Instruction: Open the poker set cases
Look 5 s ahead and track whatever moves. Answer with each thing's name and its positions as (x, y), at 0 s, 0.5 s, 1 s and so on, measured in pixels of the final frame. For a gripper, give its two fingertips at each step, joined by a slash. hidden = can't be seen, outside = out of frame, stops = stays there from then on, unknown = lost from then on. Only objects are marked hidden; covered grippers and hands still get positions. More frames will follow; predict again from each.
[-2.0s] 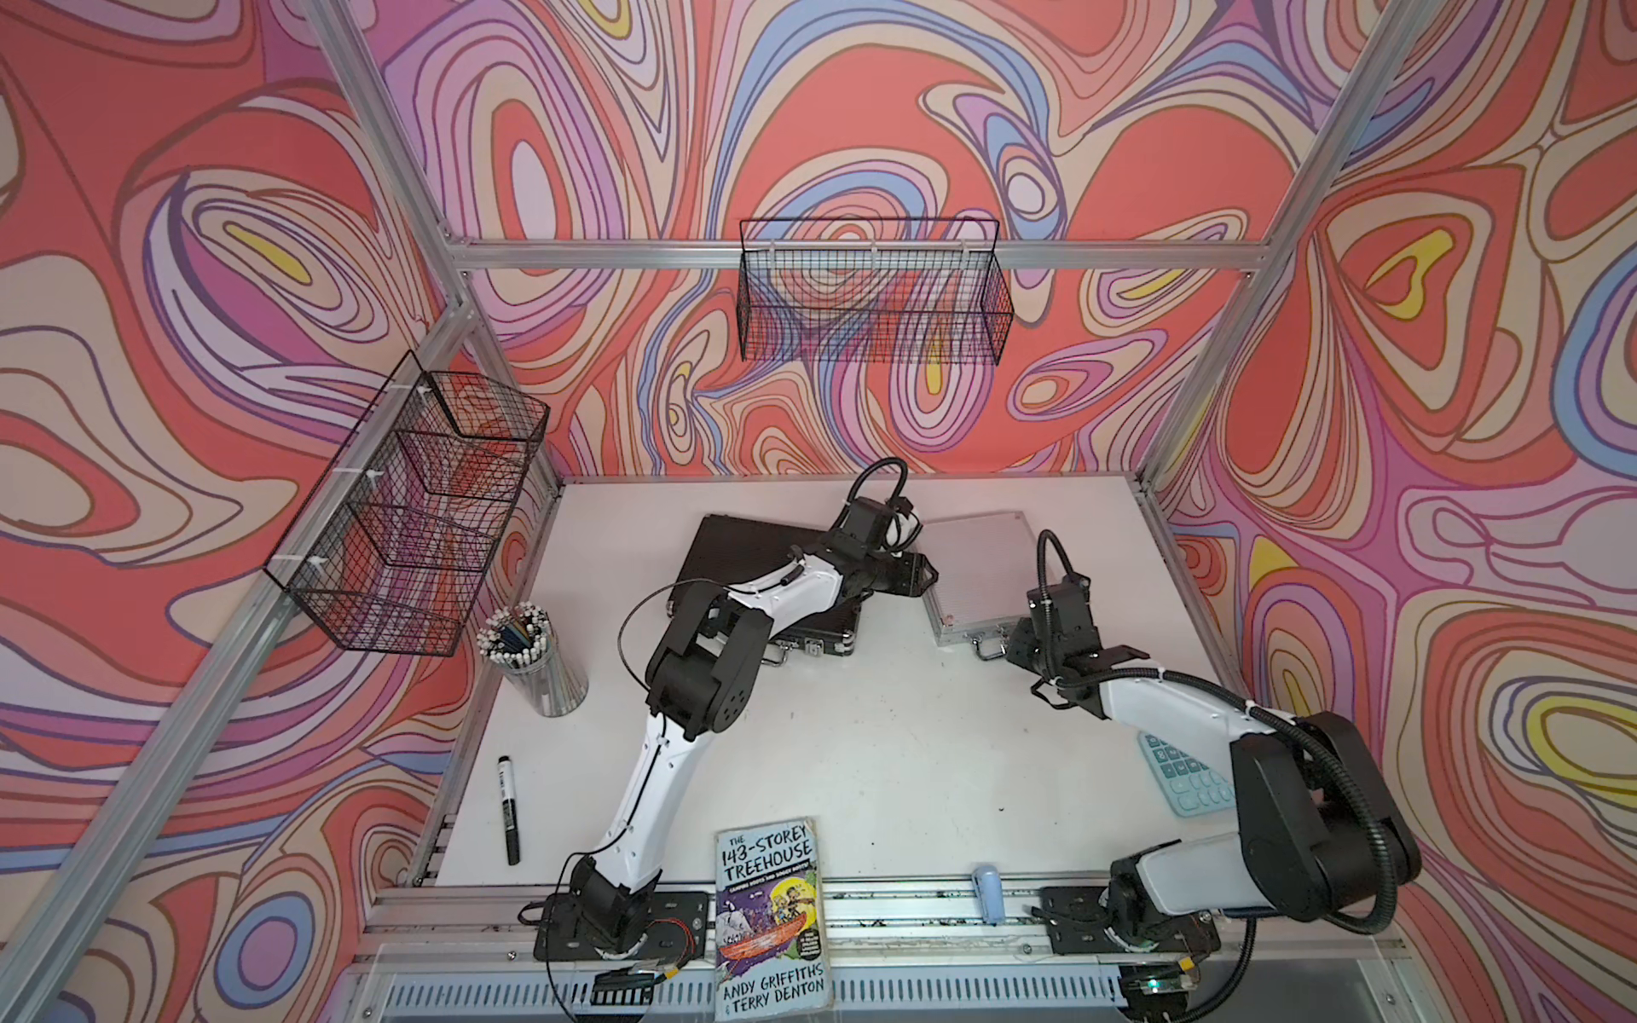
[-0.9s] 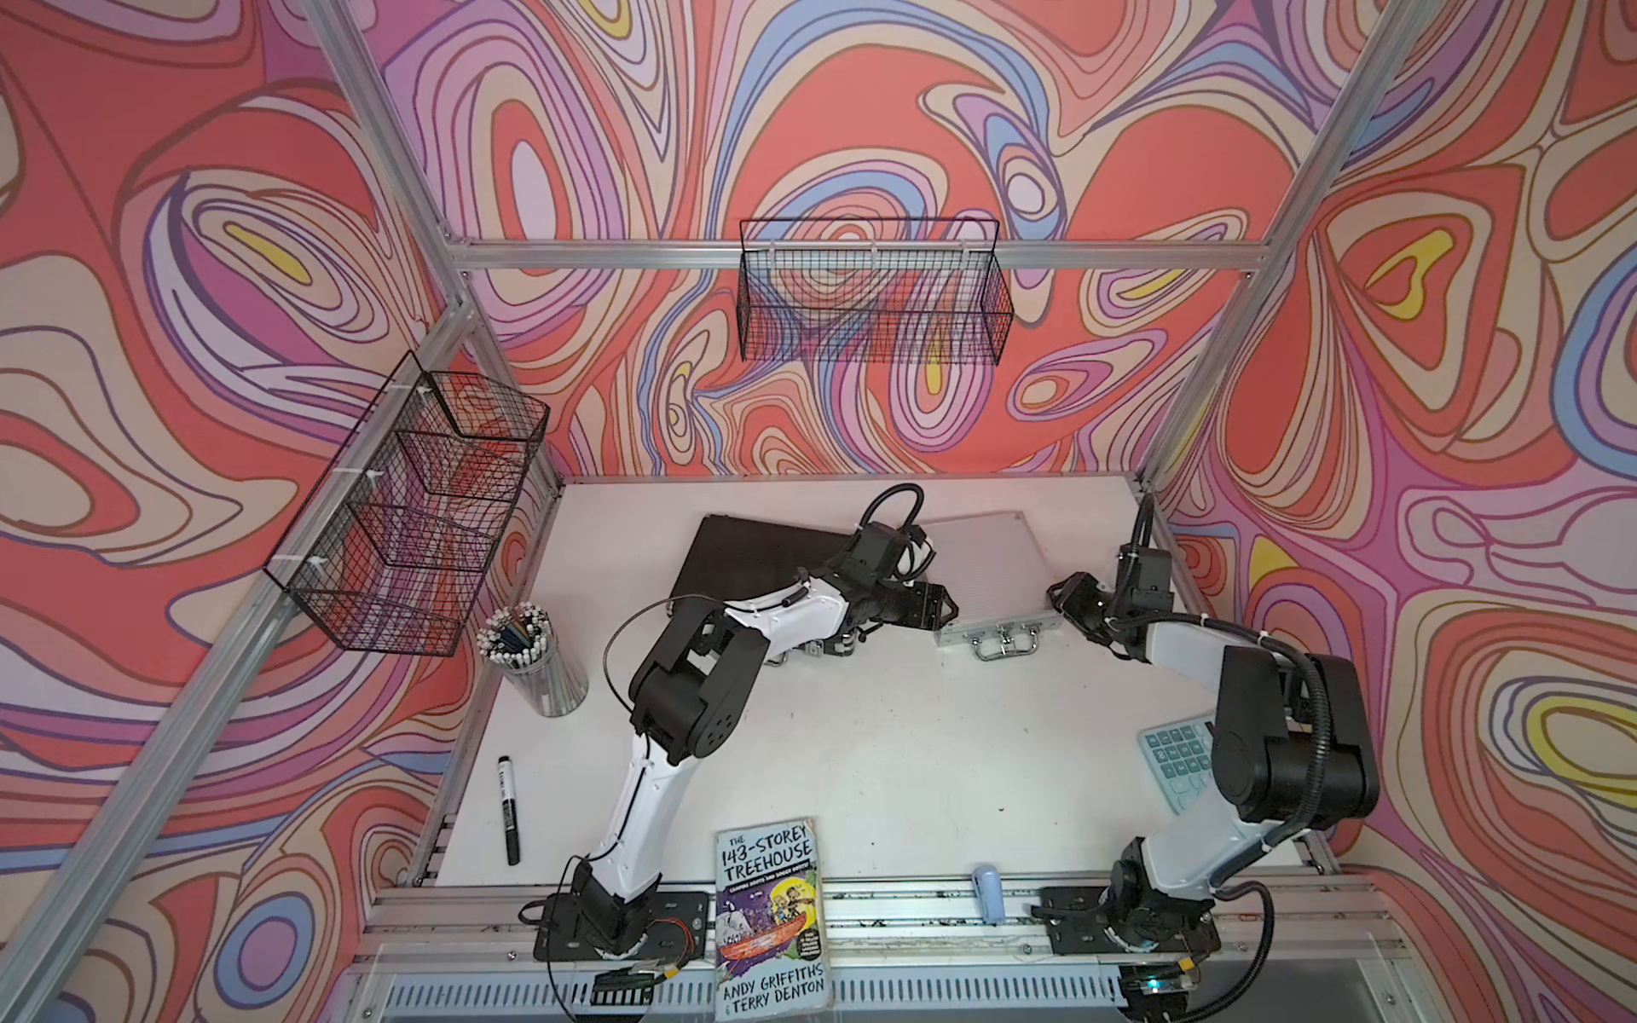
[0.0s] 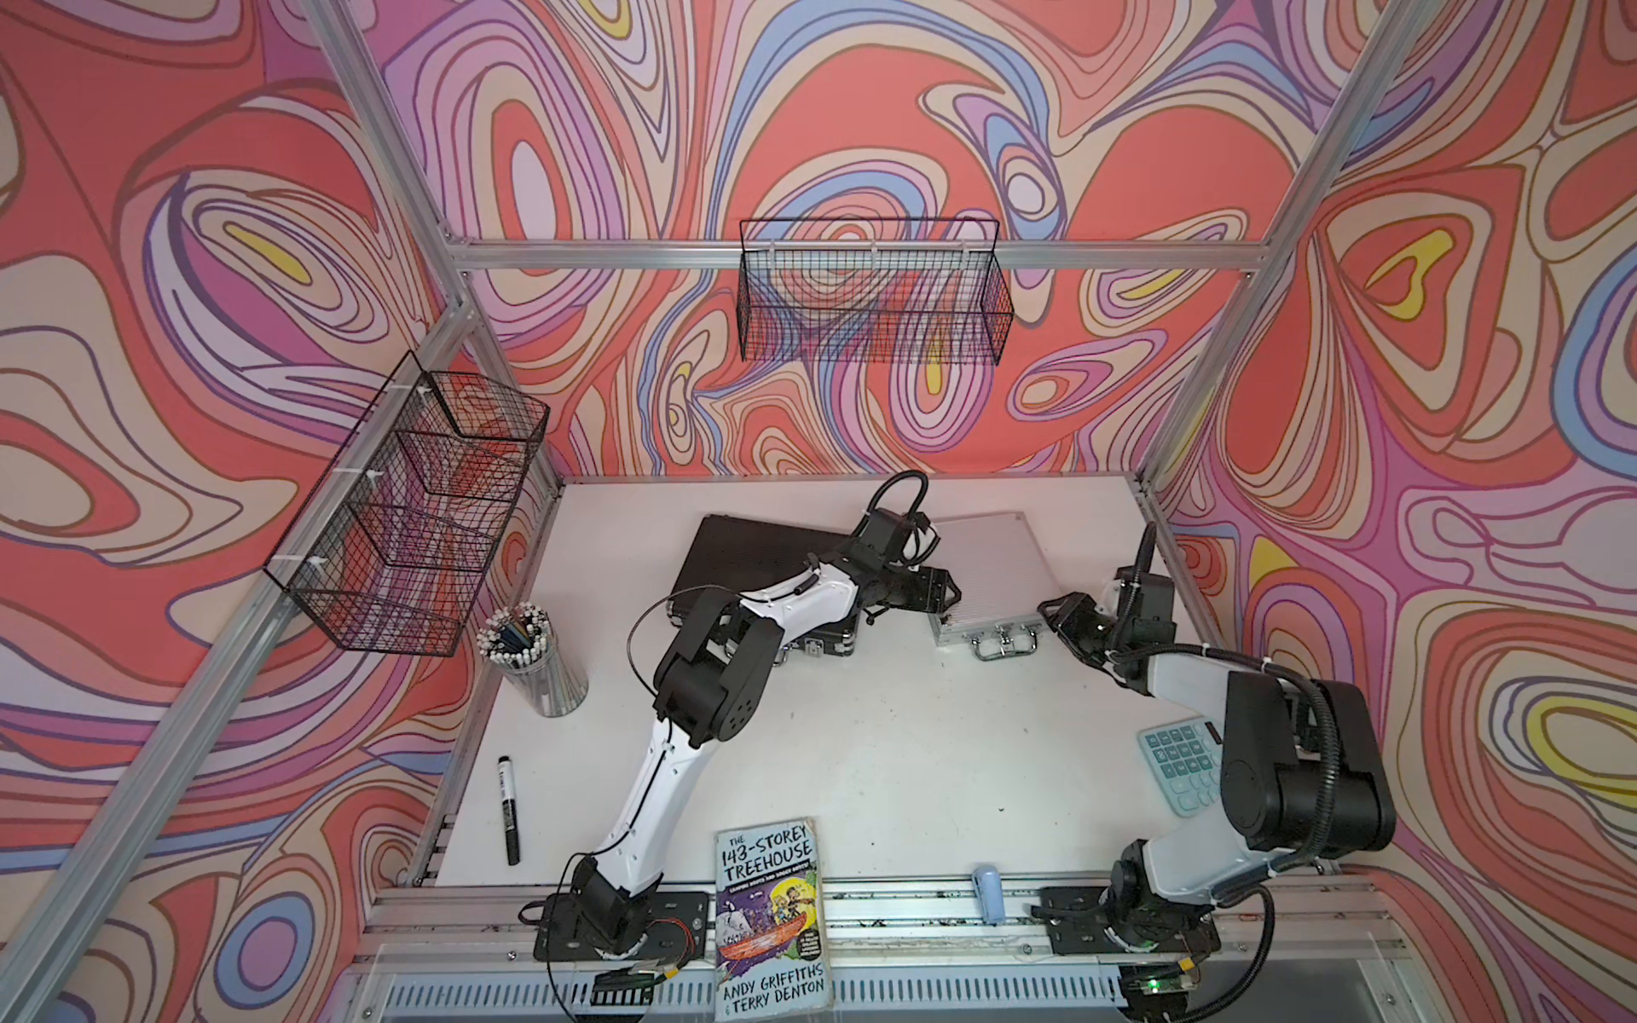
robot's right gripper: (1041, 608)/(1056, 624) (1057, 599)/(1077, 615) (1042, 595)/(1060, 610) (1039, 601)/(1054, 619) (1039, 602)/(1054, 620) (1040, 600)/(1053, 620) (1039, 605)/(1053, 625) (1040, 599)/(1051, 620) (1042, 595)/(1048, 617) (1042, 587)/(1047, 607) (1046, 554)/(1052, 574)

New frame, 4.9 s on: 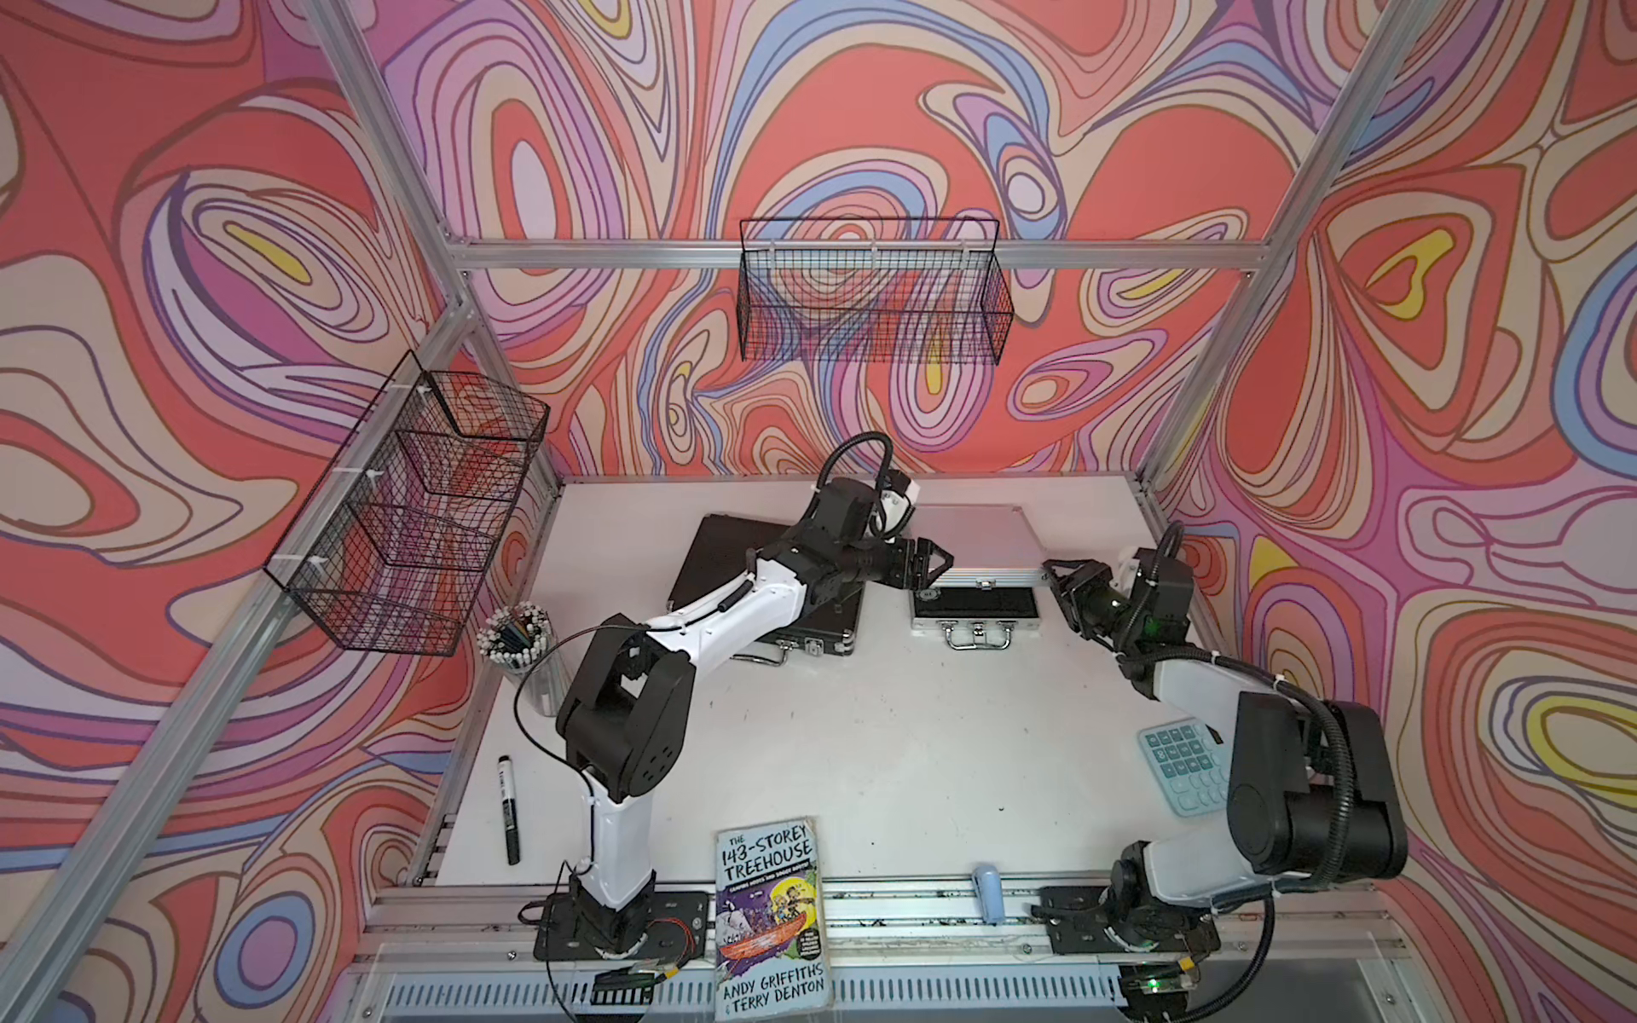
silver poker case: (975, 570) (977, 568) (980, 563) (978, 551) (977, 539) (977, 535) (979, 541) (982, 563) stops
robot's left gripper: (914, 555)/(951, 562) (922, 622)/(944, 628) stops
robot's right gripper: (1045, 563)/(1051, 583) (1046, 539)/(1051, 558) (1050, 497)/(1055, 515) (1045, 463)/(1050, 481) (1043, 445)/(1053, 464) (1041, 429)/(1056, 451) (1046, 434)/(1068, 459) (1062, 502)/(1090, 525) (1080, 572)/(1111, 599) (1049, 598)/(1074, 625) (1040, 526)/(1062, 550)

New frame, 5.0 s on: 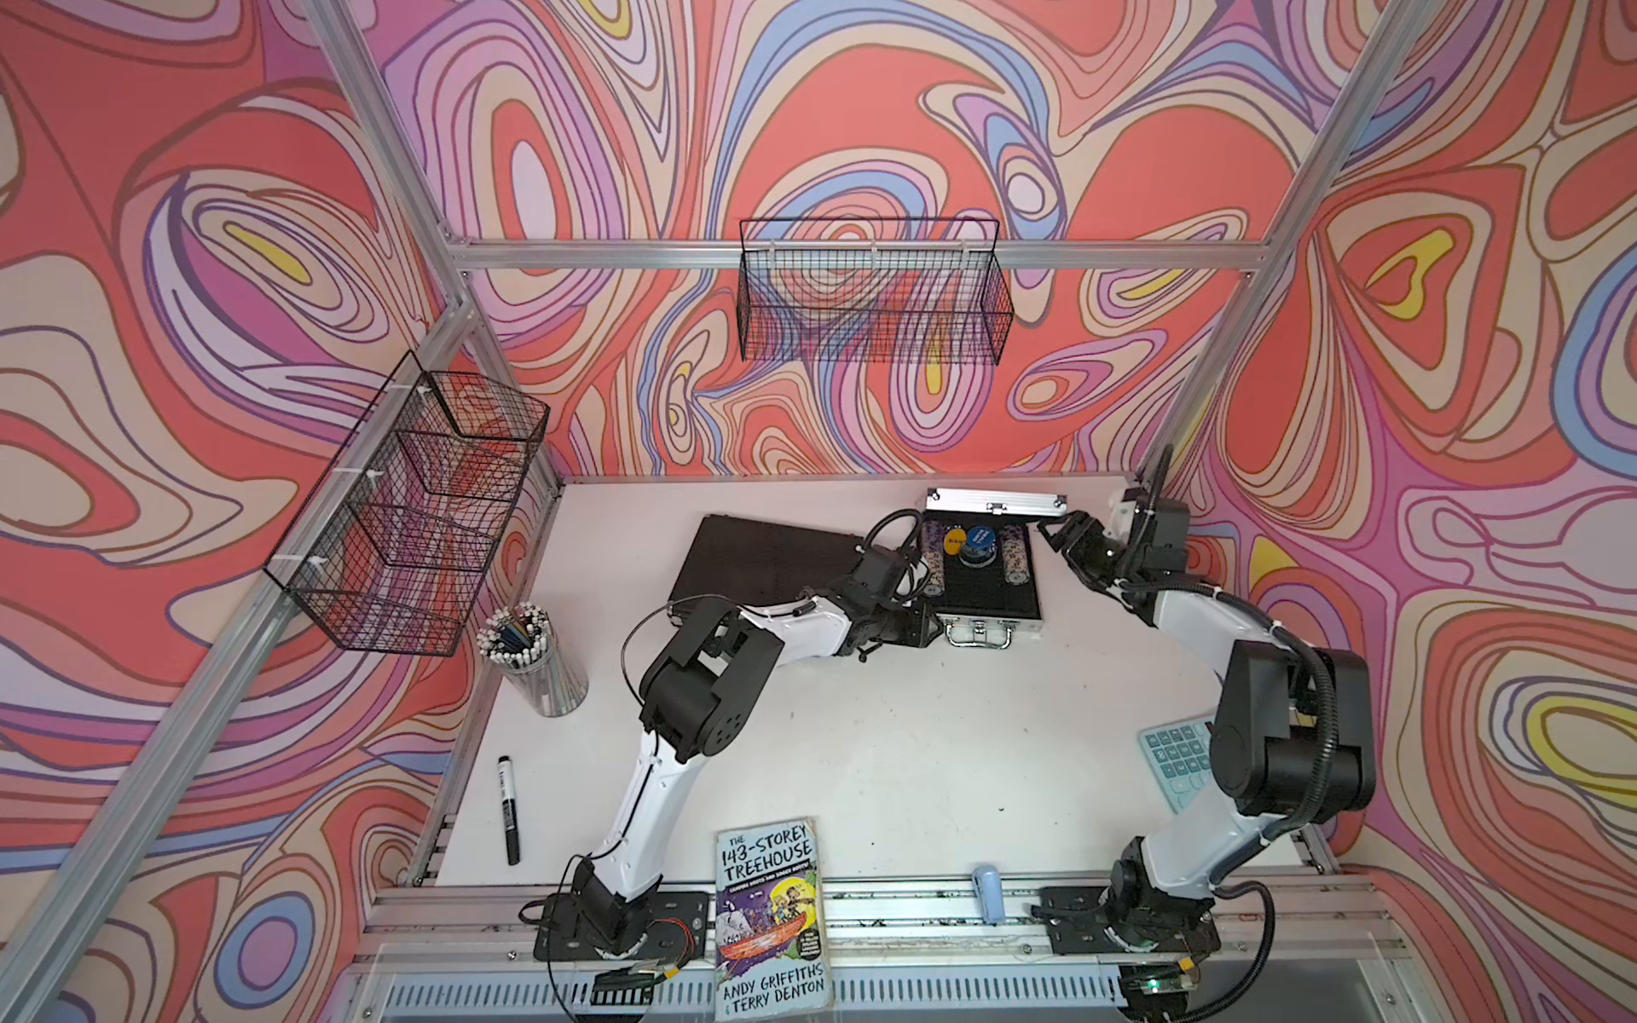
silver poker case: (987, 560) (985, 537) (984, 532) (982, 528) (982, 527) (982, 527) (983, 527) (989, 525) (1014, 514) (1048, 505) (1047, 510)
robot's left gripper: (925, 628)/(943, 629) (923, 626)/(940, 628) (918, 627)/(936, 630) (913, 634)/(931, 636) (912, 631)/(930, 633) (917, 599)/(934, 601) (918, 595)/(934, 596) (922, 588)/(934, 588) (942, 601)/(955, 601) (933, 610)/(950, 611) (946, 576)/(974, 577)
robot's right gripper: (1040, 526)/(1062, 550) (1041, 469)/(1061, 492) (1039, 444)/(1059, 467) (1031, 450)/(1051, 473) (1031, 494)/(1056, 517) (1031, 555)/(1053, 569) (1022, 594)/(1036, 602) (1036, 599)/(1039, 601) (1064, 587)/(1066, 588) (1096, 581)/(1096, 582) (1093, 587)/(1093, 588)

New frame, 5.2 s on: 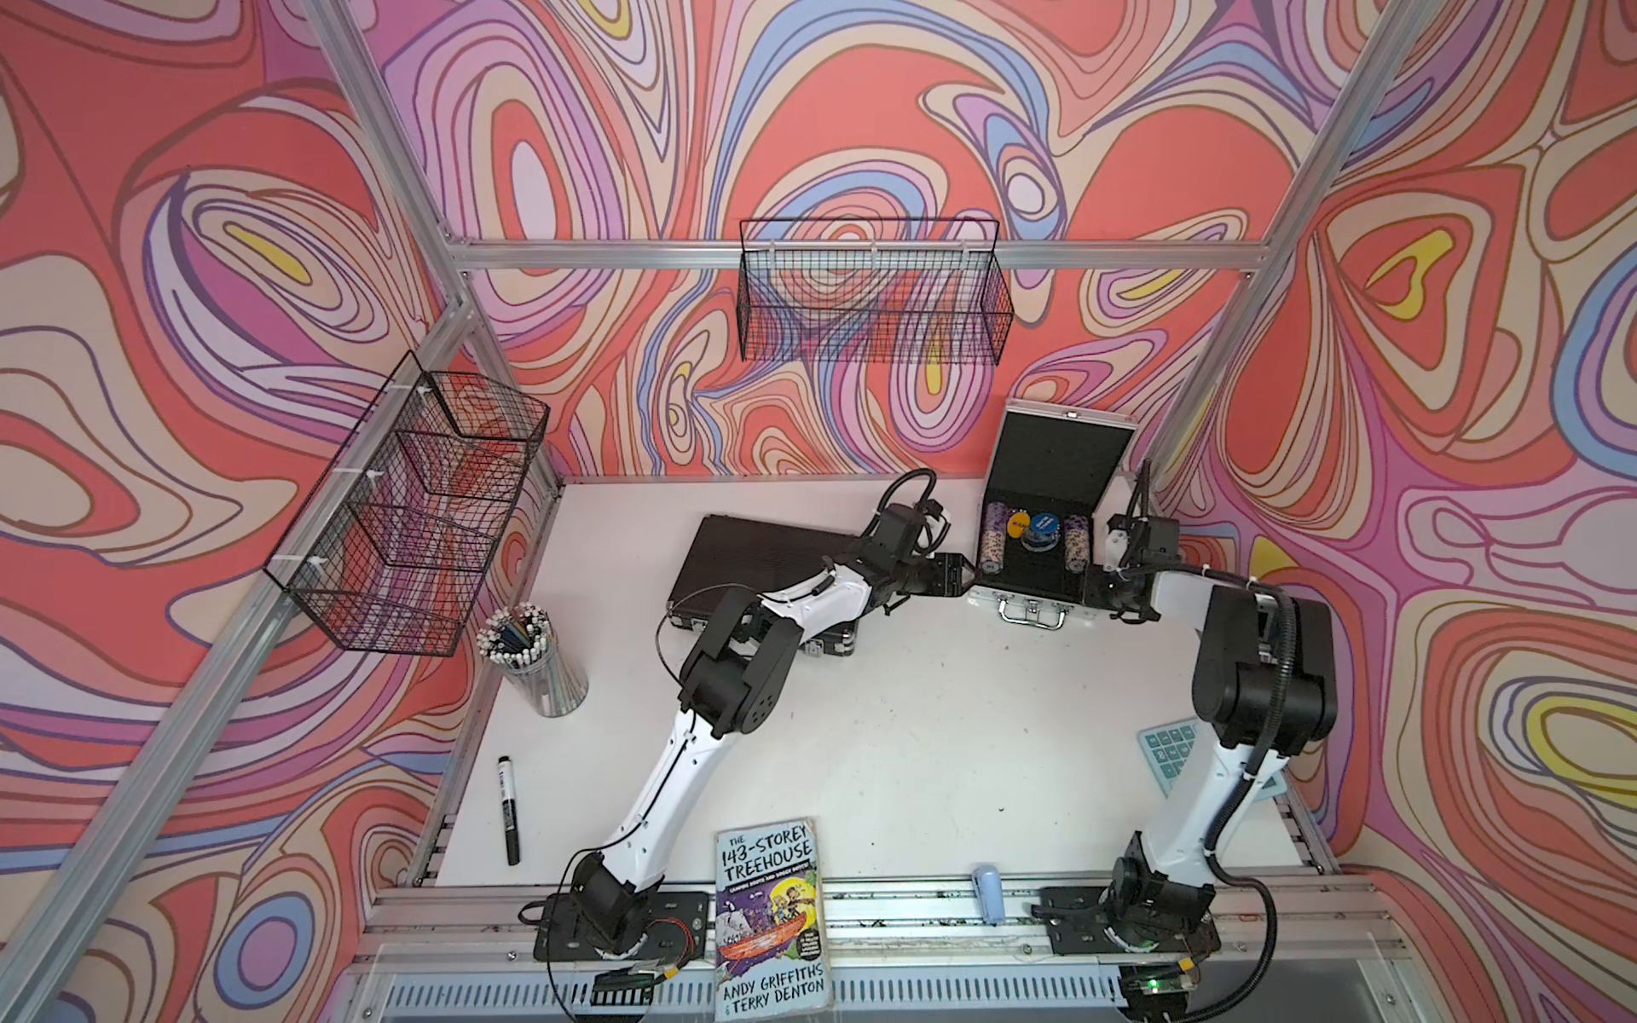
robot's left gripper: (953, 577)/(981, 577) (958, 587)/(985, 586) (977, 605)/(1003, 606) (981, 606)/(1007, 607) (976, 587)/(1002, 587) (977, 582)/(1003, 582) (969, 580)/(999, 580) (902, 514)/(941, 516) (691, 567)/(736, 555) (669, 565)/(711, 551) (679, 570)/(716, 555)
robot's right gripper: (1087, 590)/(1088, 590) (1064, 587)/(1076, 588) (1071, 580)/(1093, 585) (1089, 580)/(1115, 590) (1085, 585)/(1101, 593) (1087, 584)/(1100, 592) (1092, 580)/(1113, 594) (1098, 530)/(1128, 546) (907, 549)/(937, 554) (866, 580)/(893, 588) (844, 582)/(868, 591)

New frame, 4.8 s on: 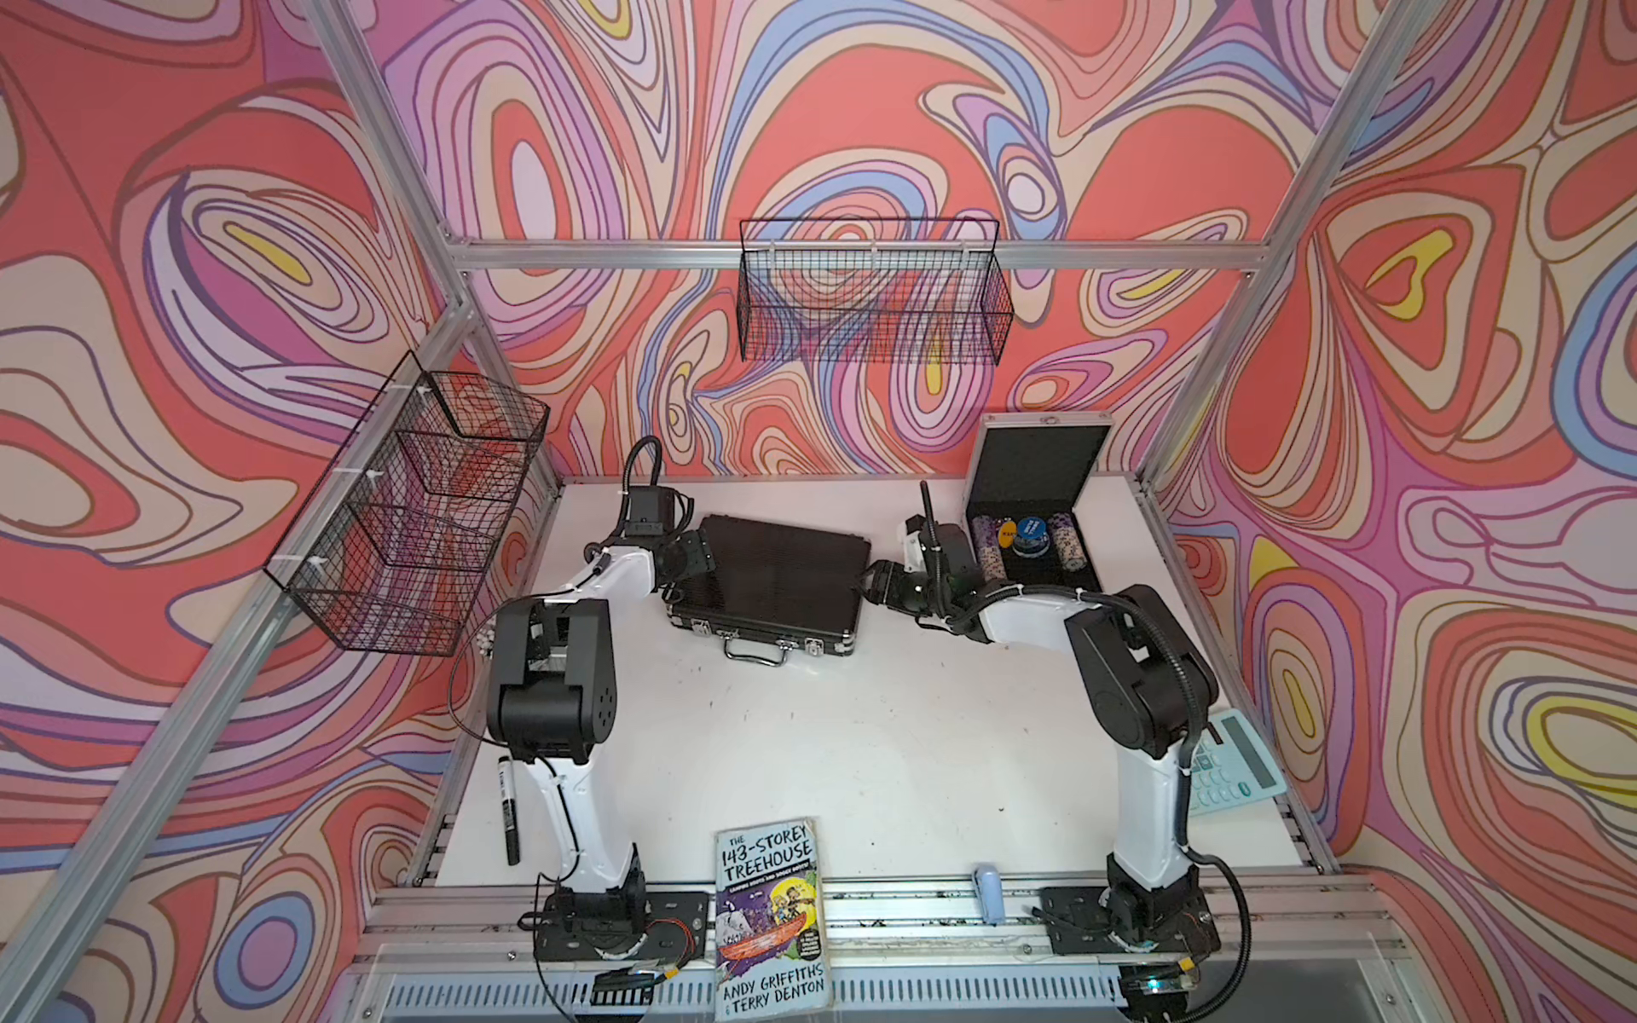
black poker case: (770, 583) (770, 583) (770, 583) (824, 581) stops
robot's left gripper: (667, 568)/(707, 554) (685, 569)/(720, 555) (687, 569)/(721, 557) (737, 580)/(770, 571) (732, 596)/(773, 592) (754, 598)/(798, 609) (747, 627)/(790, 636) (766, 633)/(806, 642) (803, 640)/(836, 653) (812, 643)/(841, 663) (812, 647)/(834, 672)
robot's right gripper: (853, 581)/(877, 589) (840, 583)/(863, 592) (855, 567)/(876, 577) (886, 545)/(909, 553) (893, 548)/(922, 552) (860, 627)/(890, 626) (838, 656)/(866, 659) (829, 644)/(848, 650) (843, 645)/(849, 648) stops

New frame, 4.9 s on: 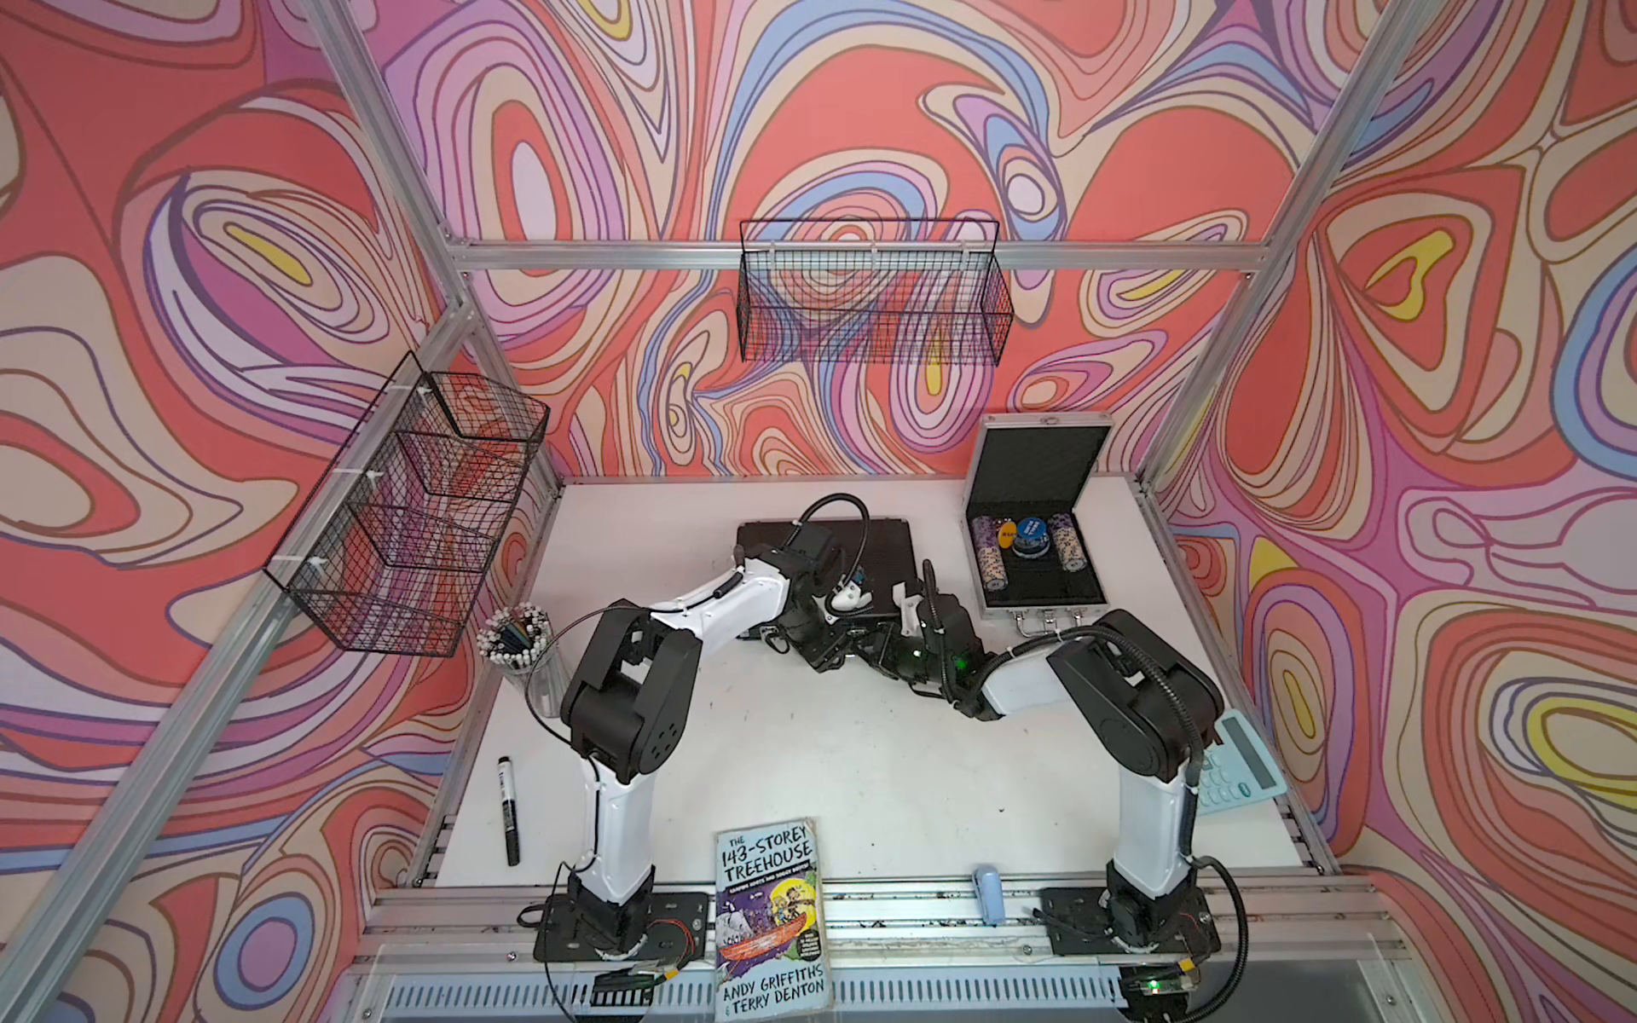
robot's left gripper: (816, 641)/(839, 665) (811, 649)/(826, 670) (822, 656)/(824, 659) (834, 656)/(836, 658) (847, 649)/(849, 651) stops
robot's right gripper: (851, 642)/(853, 643) (852, 641)/(854, 643) (858, 639)/(862, 642) (884, 603)/(898, 613) (906, 606)/(921, 622) (905, 594)/(918, 614) (902, 599)/(915, 620) (900, 588)/(909, 607) (903, 590)/(907, 599) (905, 591)/(909, 599) (903, 567)/(907, 575)

